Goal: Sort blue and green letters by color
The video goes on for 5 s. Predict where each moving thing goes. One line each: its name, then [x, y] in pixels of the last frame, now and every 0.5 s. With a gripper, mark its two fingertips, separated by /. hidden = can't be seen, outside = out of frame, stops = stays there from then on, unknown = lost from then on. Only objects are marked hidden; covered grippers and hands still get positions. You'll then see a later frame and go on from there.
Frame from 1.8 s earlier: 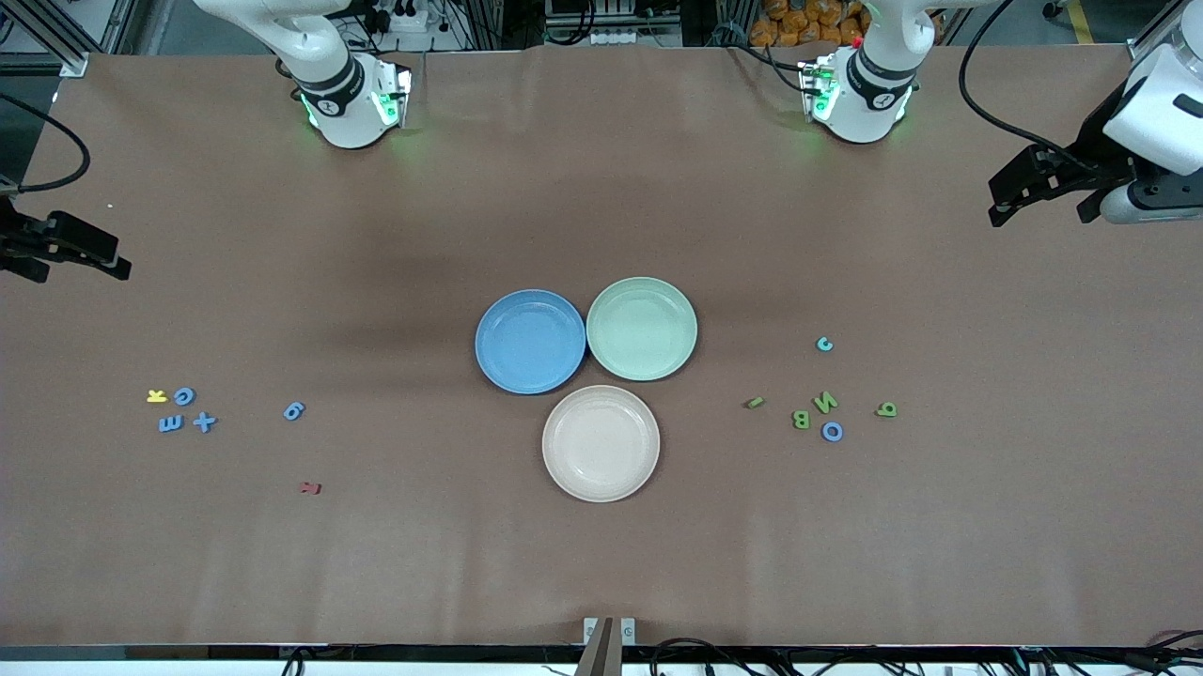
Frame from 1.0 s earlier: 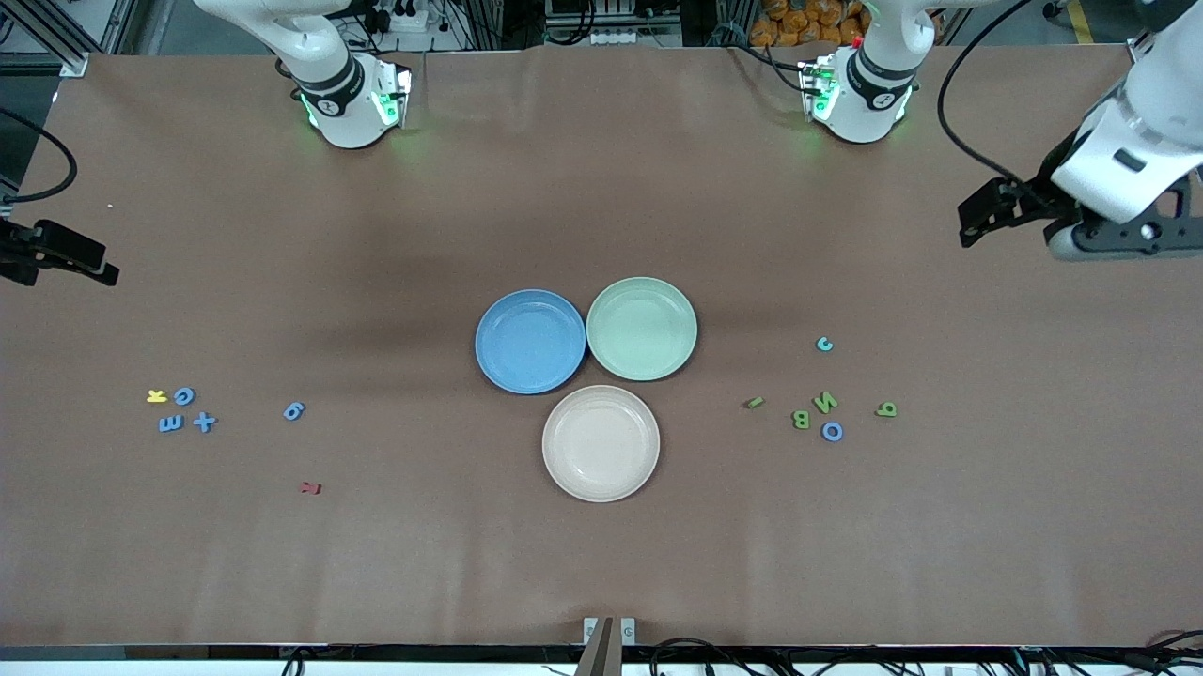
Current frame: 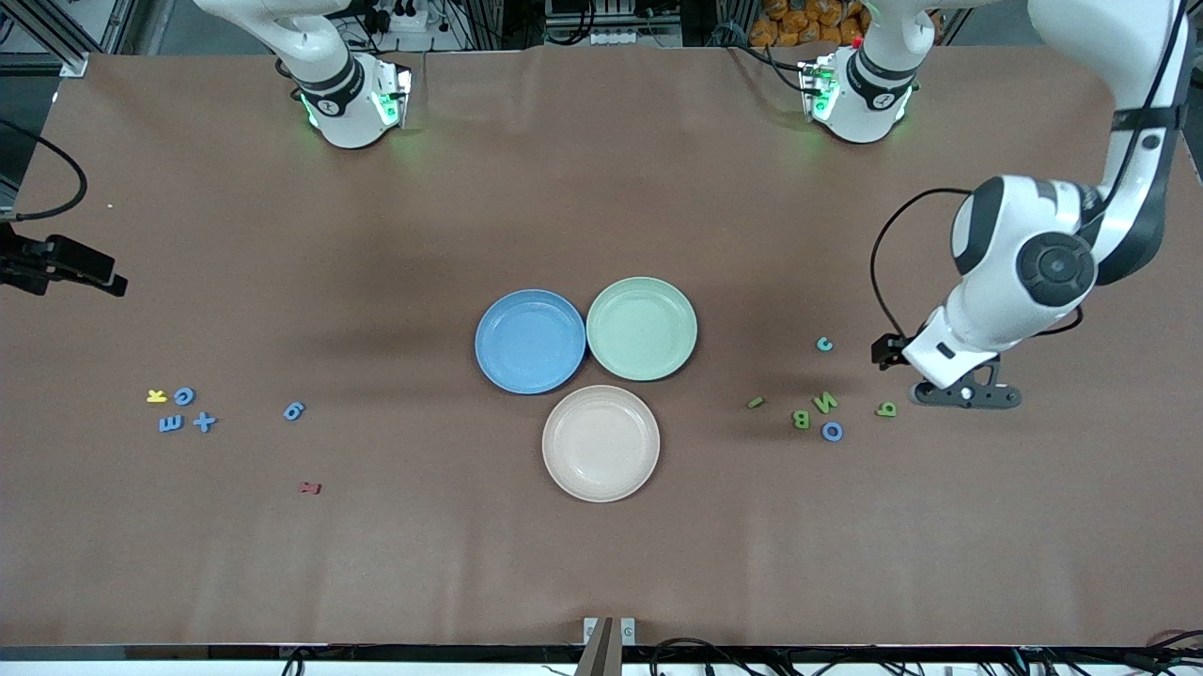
green letter P: [885, 409] [885, 409] [885, 409] [885, 409] [885, 409] [885, 409] hidden hidden hidden [650, 351] [650, 351]
robot's left gripper: [883, 365]/[939, 368] [875, 403]/[920, 404] [869, 409]/[907, 409] [869, 410]/[902, 410] [873, 411]/[895, 411] [875, 417]/[894, 417] [800, 398]/[820, 399] [682, 349]/[701, 350] [645, 338]/[677, 337] [671, 373]/[721, 366] [703, 395]/[746, 375]
robot's right gripper: [50, 288]/[123, 289] [118, 330]/[174, 353] [201, 372]/[238, 407] [258, 383]/[284, 420] [274, 388]/[302, 422] [271, 391]/[305, 418] [273, 394]/[307, 421] [281, 401]/[307, 422] [289, 410]/[298, 418] [296, 401]/[308, 406] [415, 375]/[430, 376]

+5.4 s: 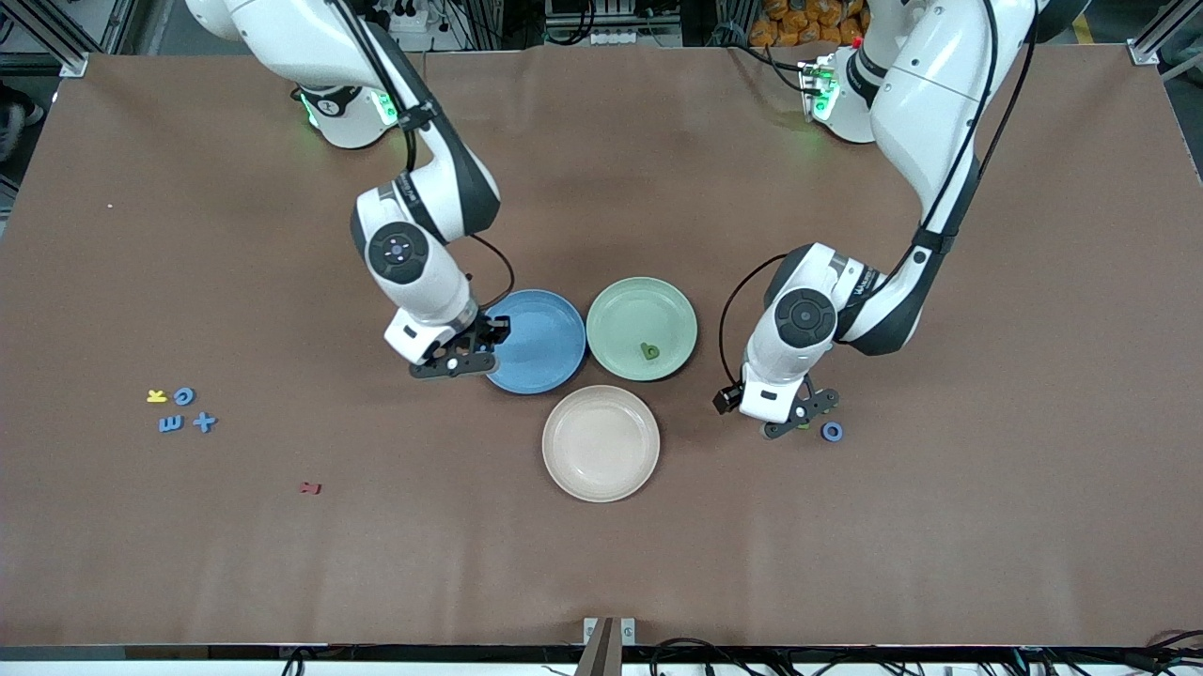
robot's left gripper: [728, 407]/[769, 384] [732, 411]/[769, 391] [742, 414]/[777, 399] [749, 414]/[771, 404] [747, 412]/[767, 403] [748, 411]/[760, 405] [670, 383]/[683, 378] [608, 337]/[632, 329] [648, 373]/[698, 360] [737, 407]/[789, 406] [766, 413]/[814, 420]
robot's right gripper: [474, 349]/[489, 347] [481, 339]/[522, 335] [368, 394]/[414, 368] [262, 416]/[300, 377] [154, 421]/[193, 378] [159, 432]/[195, 391] [176, 434]/[212, 394] [180, 439]/[216, 399] [189, 440]/[217, 411] [216, 417]/[230, 405] [259, 405]/[275, 396]

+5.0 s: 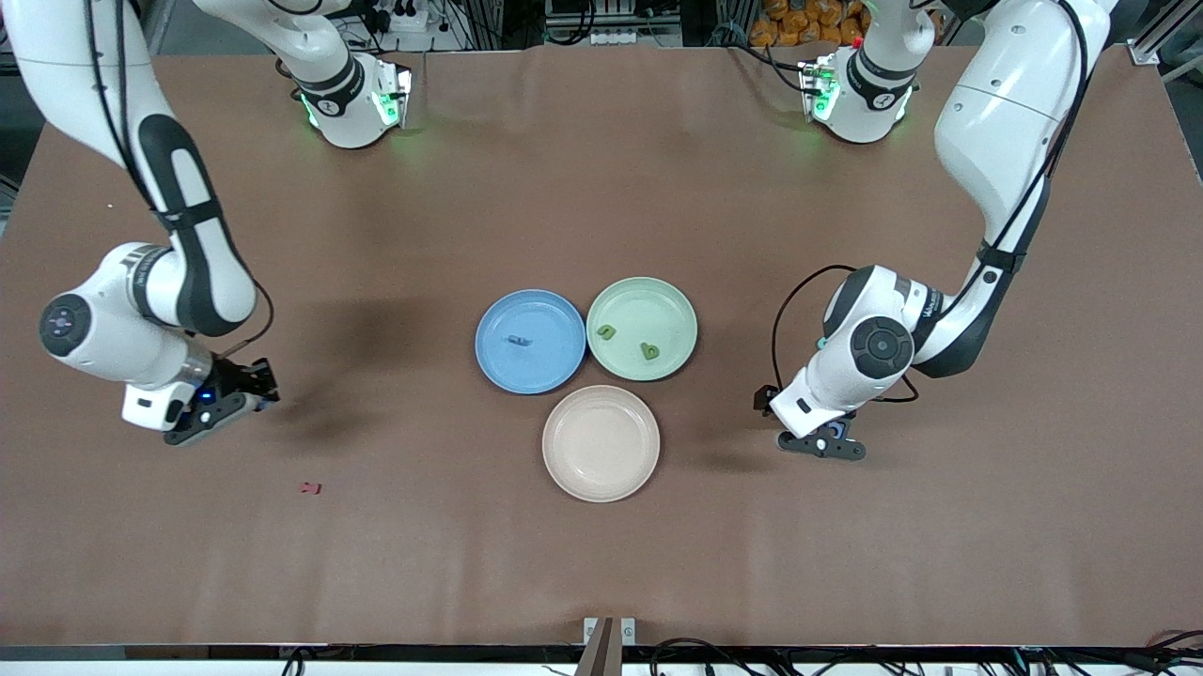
robot's left gripper: [766, 413]/[814, 420] [776, 420]/[820, 427] [778, 421]/[819, 428] [788, 424]/[809, 428] [792, 426]/[805, 428] [741, 411]/[755, 411] [647, 344]/[661, 343] [617, 324]/[648, 319] [654, 360]/[705, 355] [731, 395]/[782, 388] [801, 411]/[844, 394]
robot's right gripper: [260, 405]/[276, 396] [357, 395]/[374, 389] [458, 363]/[475, 359] [507, 345]/[525, 342] [473, 360]/[521, 355] [363, 400]/[413, 401] [234, 417]/[285, 418] [154, 423]/[206, 416] [135, 419]/[186, 413] stops

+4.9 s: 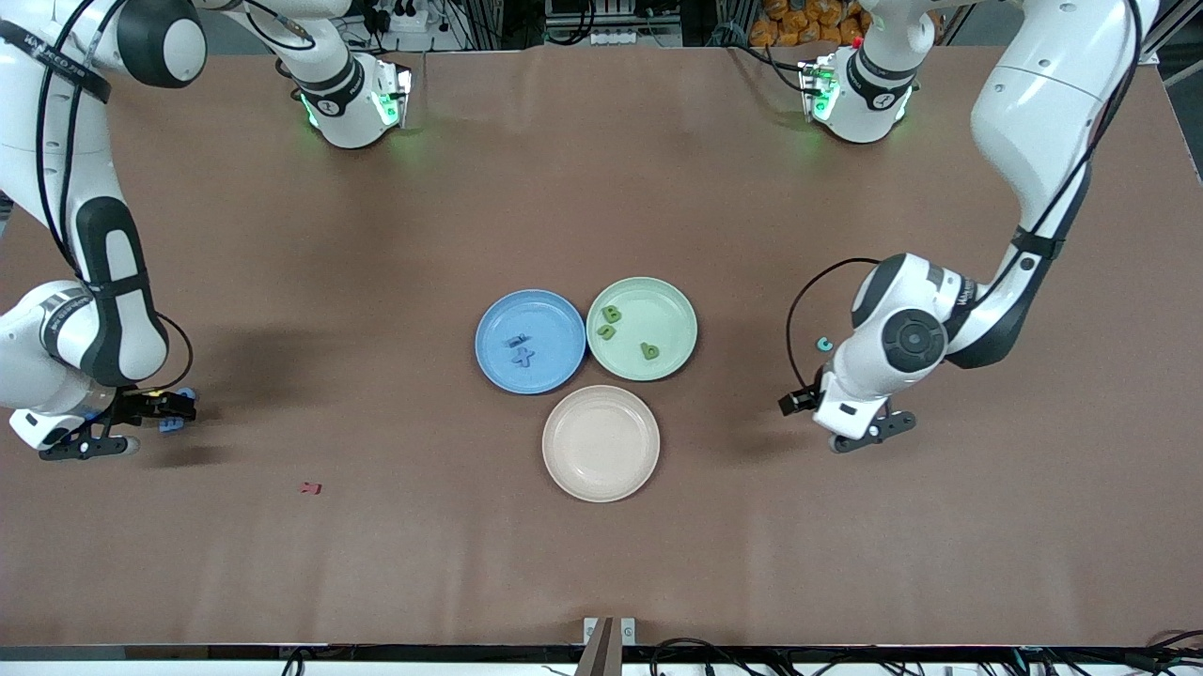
green letter N: hidden hidden [825, 402] [825, 402] [825, 402] hidden hidden hidden hidden hidden [660, 336]
blue letter E: [171, 424] [171, 424] hidden hidden hidden hidden hidden [549, 344] stops
robot's left gripper: [791, 409]/[836, 393] [817, 411]/[854, 394] [813, 405]/[848, 390] [814, 406]/[846, 394] [815, 409]/[839, 401] [804, 406]/[819, 400] [714, 372]/[729, 364] [654, 344]/[670, 336] [635, 356]/[673, 340] [704, 372]/[763, 361] [766, 353]/[833, 346]
robot's right gripper: [141, 420]/[191, 415] [143, 424]/[192, 420] [169, 433]/[190, 431] [195, 442]/[215, 441] [289, 425]/[308, 428] [415, 393]/[434, 399] [506, 346]/[526, 350] [492, 346]/[541, 347] [361, 402]/[410, 383] [249, 422]/[296, 392] [174, 425]/[212, 383]

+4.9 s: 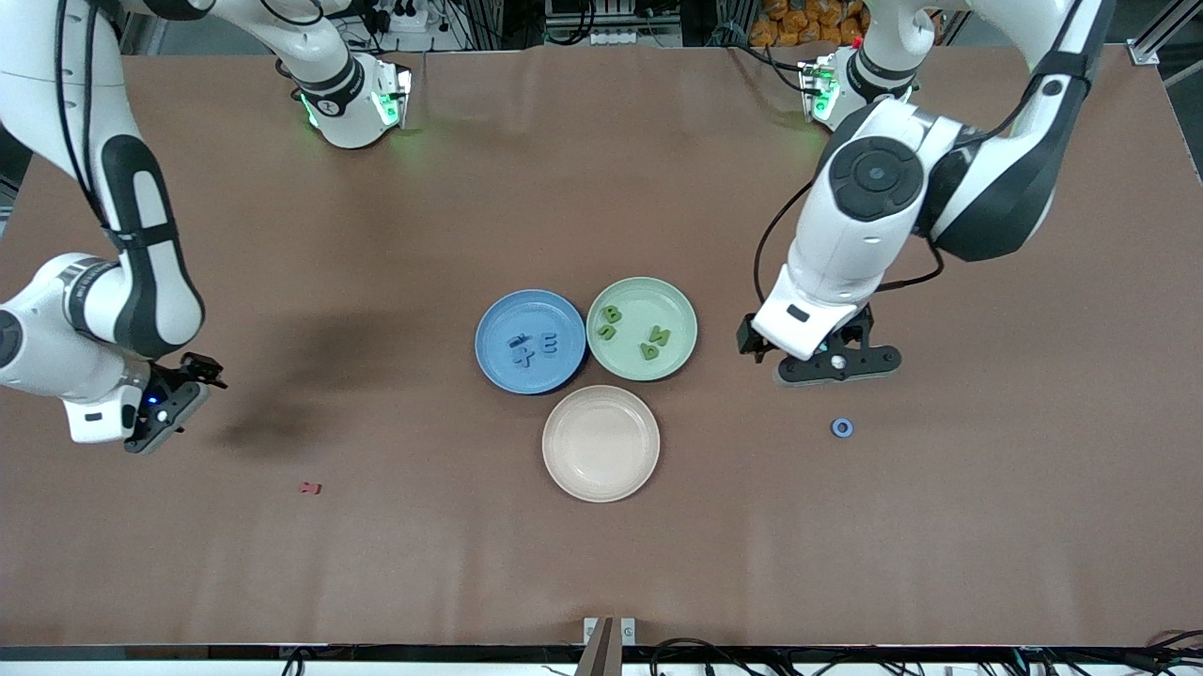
blue letter G: hidden [184, 396] [184, 396] [184, 396] [185, 397] [195, 398] [243, 396] hidden hidden hidden hidden
robot's left gripper: [759, 359]/[825, 350] [804, 328]/[875, 322] [835, 295]/[909, 292] [890, 261]/[967, 254] [943, 251]/[1022, 241] [980, 253]/[1059, 245] [983, 261]/[1063, 253] [1002, 270]/[1082, 260] stops
robot's right gripper: [182, 426]/[222, 386] [162, 426]/[193, 380] [156, 419]/[184, 374] [166, 418]/[193, 375] [177, 414]/[194, 389] [190, 406]/[204, 389] [251, 404]/[268, 391] [355, 398]/[374, 390] [456, 366]/[475, 361] [514, 330]/[533, 325] [477, 352]/[526, 344]

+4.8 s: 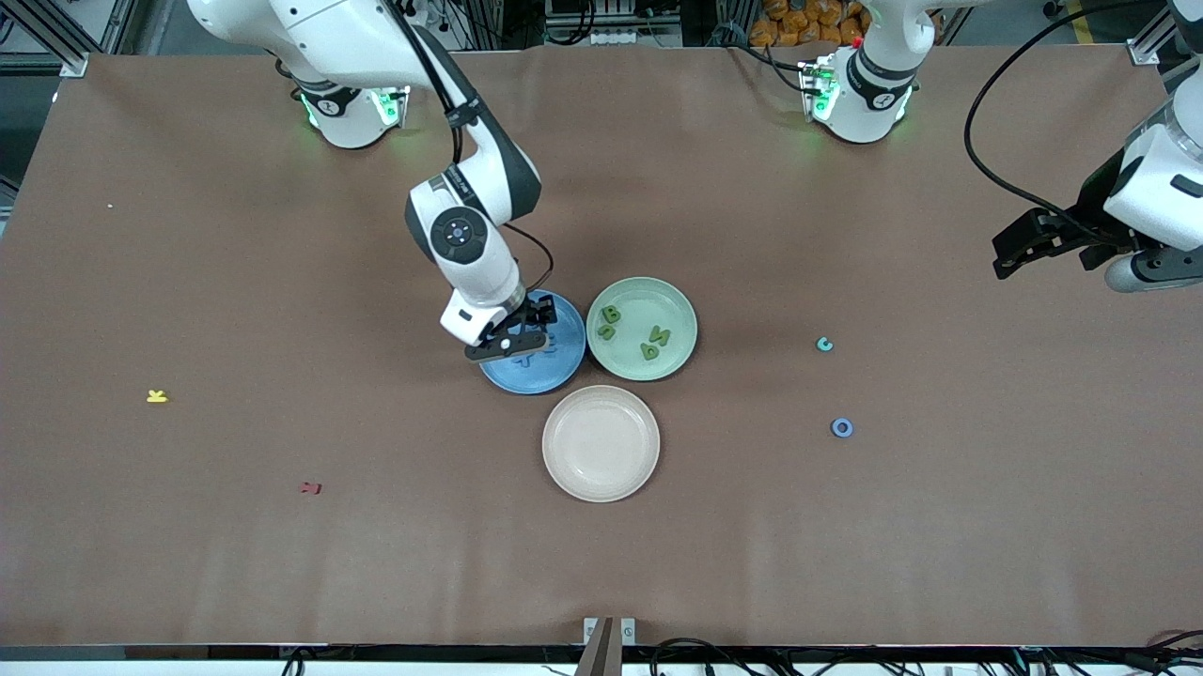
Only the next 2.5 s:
robot's right gripper: [505, 335]/[542, 327] [385, 391]/[436, 383] [222, 414]/[273, 406] [114, 374]/[170, 371] [38, 287]/[98, 286] [57, 278]/[128, 281]

